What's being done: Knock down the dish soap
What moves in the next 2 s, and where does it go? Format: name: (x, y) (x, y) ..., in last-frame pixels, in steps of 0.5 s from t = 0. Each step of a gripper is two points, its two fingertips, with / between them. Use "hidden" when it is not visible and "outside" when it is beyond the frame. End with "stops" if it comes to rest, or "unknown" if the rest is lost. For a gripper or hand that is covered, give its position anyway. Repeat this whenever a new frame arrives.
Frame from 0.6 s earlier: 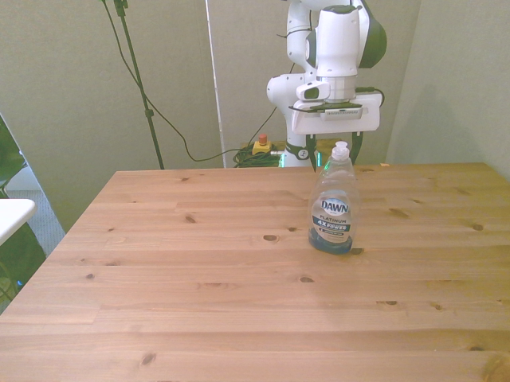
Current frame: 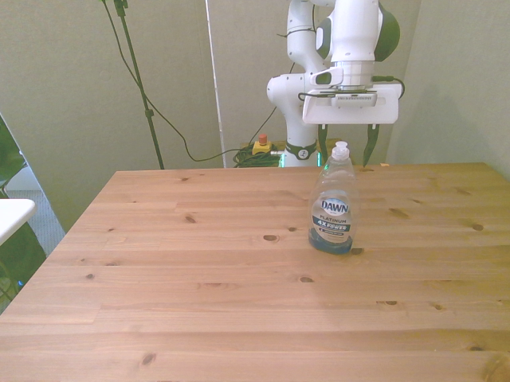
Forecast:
Dawn dish soap bottle: (334, 205) (334, 205) (333, 206) (326, 228) (309, 290)
robot gripper: (327, 167)/(364, 167) (331, 169)/(359, 170) (335, 183)/(342, 184) (324, 198)/(328, 199) (311, 227)/(314, 228)

